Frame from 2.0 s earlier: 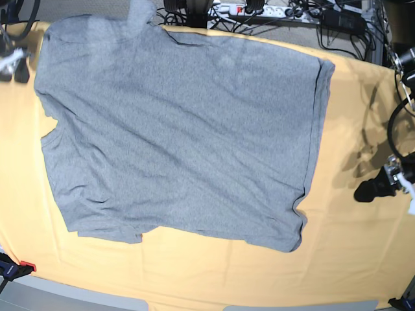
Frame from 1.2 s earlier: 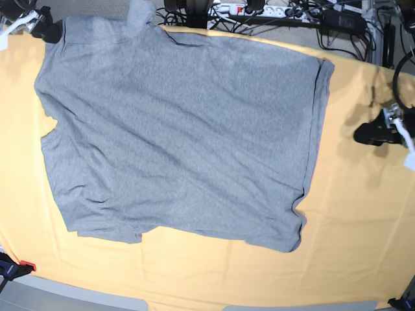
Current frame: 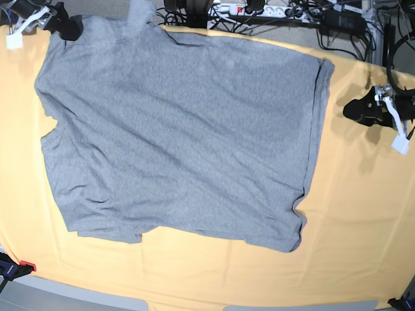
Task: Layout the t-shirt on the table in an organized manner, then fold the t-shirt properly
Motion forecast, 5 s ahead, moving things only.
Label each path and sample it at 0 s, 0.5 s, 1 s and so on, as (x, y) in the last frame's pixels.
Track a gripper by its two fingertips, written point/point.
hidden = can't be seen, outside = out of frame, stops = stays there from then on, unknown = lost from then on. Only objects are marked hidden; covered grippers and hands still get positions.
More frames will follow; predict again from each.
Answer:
robot's left gripper: (358, 121)/(346, 114) (355, 110)/(346, 105) (341, 83)/(330, 72) (314, 82)/(302, 71) (331, 92)/(330, 92) (335, 94)/(334, 93) (333, 93)/(333, 92) (307, 74)/(306, 73) (322, 76)/(322, 75) (318, 65)/(317, 64) (318, 87)/(318, 86)
robot's right gripper: (79, 33)/(69, 34) (77, 32)/(76, 33) (76, 40)/(75, 40) (76, 40)/(75, 40) (72, 42)/(71, 42) (70, 55)/(69, 56) (56, 55)/(54, 55) (60, 36)/(59, 36) (51, 31)/(50, 32) (49, 30)/(48, 31) (48, 46)/(46, 46)

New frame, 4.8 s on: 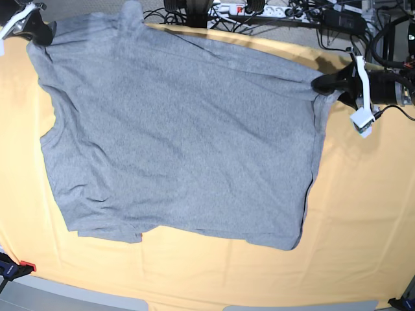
grey t-shirt: (176, 135) (176, 132) (177, 119) (177, 121) (172, 131) (169, 137) (168, 143) (168, 148) stops
robot's left gripper: (317, 87)/(316, 86) (325, 75)/(325, 73) (326, 45)/(326, 44) (328, 50)/(327, 49) (308, 91)/(307, 89) (311, 122)/(310, 121) (314, 123)/(313, 122) (322, 147)/(321, 146) (310, 155)/(305, 149) (320, 167)/(300, 143) (320, 166)/(300, 143)
robot's right gripper: (48, 46)/(47, 46) (49, 34)/(48, 34) (50, 12)/(49, 12) (50, 23)/(49, 23) (46, 57)/(45, 58) (40, 67)/(39, 68) (58, 86)/(57, 86) (50, 103)/(49, 104) (52, 110)/(42, 112) (72, 84)/(52, 92) (85, 58)/(65, 60)

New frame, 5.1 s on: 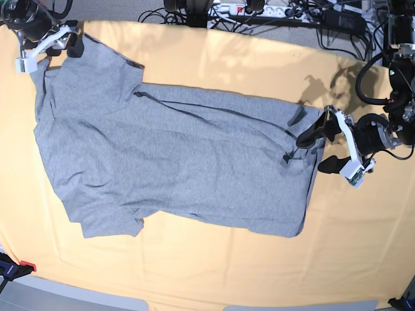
robot's left gripper: (320, 166)/(300, 143) (319, 166)/(300, 143) (319, 166)/(299, 143) (319, 166)/(299, 143) (319, 166)/(299, 143) (319, 164)/(300, 140) (320, 164)/(300, 141) (323, 168)/(303, 145) (332, 171)/(311, 149) stops
robot's right gripper: (81, 57)/(61, 59) (91, 59)/(72, 62) (95, 54)/(93, 55) (85, 83)/(84, 83) (66, 129)/(65, 130) (86, 154)/(85, 155) (73, 172)/(72, 172) (65, 176)/(63, 176) (57, 177)/(37, 181) (36, 99)/(20, 103) (50, 72)/(34, 74)

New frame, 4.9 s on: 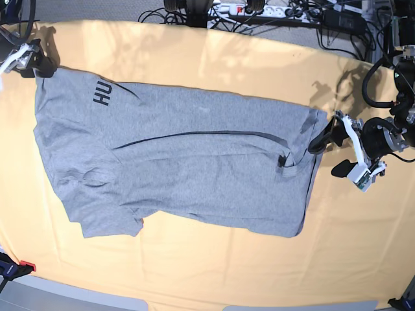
robot's left gripper: (333, 171)/(312, 149) (331, 171)/(310, 149) (331, 171)/(310, 149) (331, 171)/(310, 149) (331, 171)/(310, 149) (331, 168)/(311, 146) (349, 171)/(328, 149) (351, 171)/(329, 151) (358, 172)/(335, 154) (367, 177)/(342, 164) (378, 154)/(353, 151)
robot's right gripper: (50, 75)/(35, 78) (46, 64)/(30, 66) (50, 66)/(39, 67) (50, 69)/(41, 70) (34, 68)/(33, 68) (27, 70)/(25, 70) (19, 76)/(10, 77) (46, 82)/(28, 86) (44, 80)/(25, 83) (49, 80)/(33, 80) (55, 77)/(51, 77)

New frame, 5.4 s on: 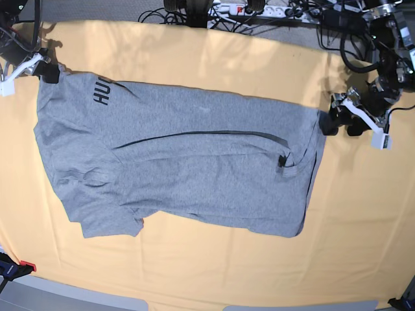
grey t-shirt: (170, 154) (170, 154) (171, 154) (171, 154) (173, 149) (175, 136) (178, 116) (180, 110) (180, 107) stops
robot's left gripper: (351, 133)/(328, 131) (334, 131)/(310, 128) (309, 124)/(289, 118) (316, 125)/(314, 125) (321, 123)/(320, 122) (332, 111)/(331, 110) (331, 81)/(330, 80) (335, 66)/(334, 65) (338, 71)/(337, 70) (343, 74)/(333, 63) (385, 133)/(371, 120)
robot's right gripper: (61, 77)/(57, 77) (64, 75)/(59, 75) (64, 74)/(60, 74) (58, 75)/(56, 75) (47, 77)/(45, 77) (42, 70)/(39, 71) (44, 49)/(42, 50) (44, 49)/(42, 49) (45, 41)/(43, 42) (50, 39)/(36, 45) (17, 69)/(3, 75)

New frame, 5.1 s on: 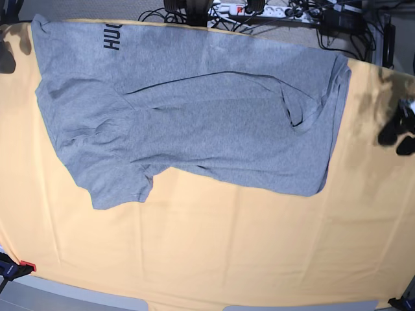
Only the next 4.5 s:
grey t-shirt: (180, 106) (180, 106) (180, 106) (180, 106) (180, 106) (180, 106) (181, 106) (182, 107) (188, 126) (192, 140)
robot's left gripper: (396, 150)/(379, 139) (376, 174)/(362, 174) (331, 191)/(317, 194) (297, 187)/(286, 188) (298, 191)/(297, 191) (298, 190)/(297, 190) (298, 190)/(297, 190) (298, 190)/(297, 190) (304, 218)/(303, 218) (309, 231)/(308, 231)
robot's right gripper: (13, 71)/outside (14, 72)/outside (14, 72)/outside (17, 79)/(2, 85) (53, 153)/(36, 158) (65, 173)/(55, 170) (85, 171)/(76, 167) (85, 176)/(84, 176) (77, 195)/(76, 195) (75, 210)/(74, 209)

